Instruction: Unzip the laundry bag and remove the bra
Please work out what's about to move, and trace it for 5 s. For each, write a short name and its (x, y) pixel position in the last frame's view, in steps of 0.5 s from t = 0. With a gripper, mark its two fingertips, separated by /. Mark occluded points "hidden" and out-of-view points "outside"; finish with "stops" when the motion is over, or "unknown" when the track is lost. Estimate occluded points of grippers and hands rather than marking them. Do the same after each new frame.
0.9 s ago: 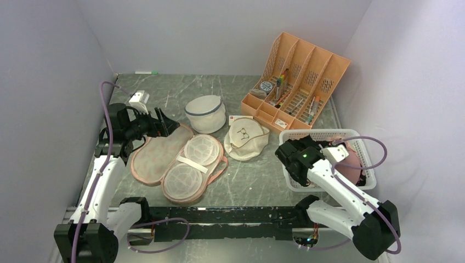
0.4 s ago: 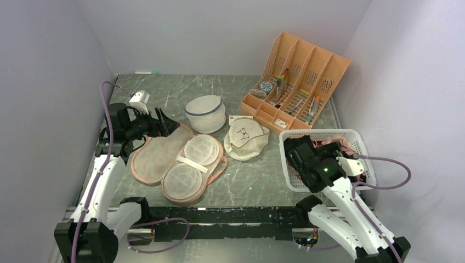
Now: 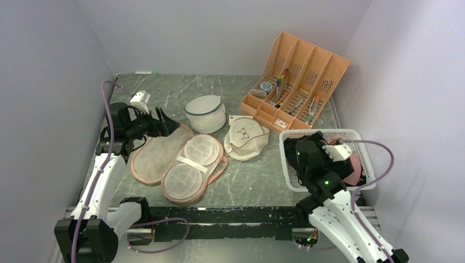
peach patterned laundry bag: (178, 163) (178, 163) (178, 163) (178, 163) (178, 163) (178, 163) (177, 159) (186, 163) (192, 168) stops
robot's left gripper: (165, 124)/(179, 124) (161, 127)/(177, 126) (146, 131)/(164, 126) (142, 136)/(160, 133) (145, 128)/(160, 129) (149, 135)/(154, 134) (158, 122)/(158, 122) (182, 141)/(182, 141) (209, 155)/(209, 155) (213, 163)/(222, 161) (180, 134)/(196, 133)
robot's right gripper: (312, 136)/(327, 154) (236, 140)/(252, 136) (201, 176)/(212, 164) (210, 173)/(223, 160) (217, 172)/(230, 158) (218, 174)/(231, 160) (219, 172)/(232, 159) (224, 162)/(241, 152) (228, 157)/(246, 149) (232, 155)/(251, 147) (243, 149)/(263, 145)

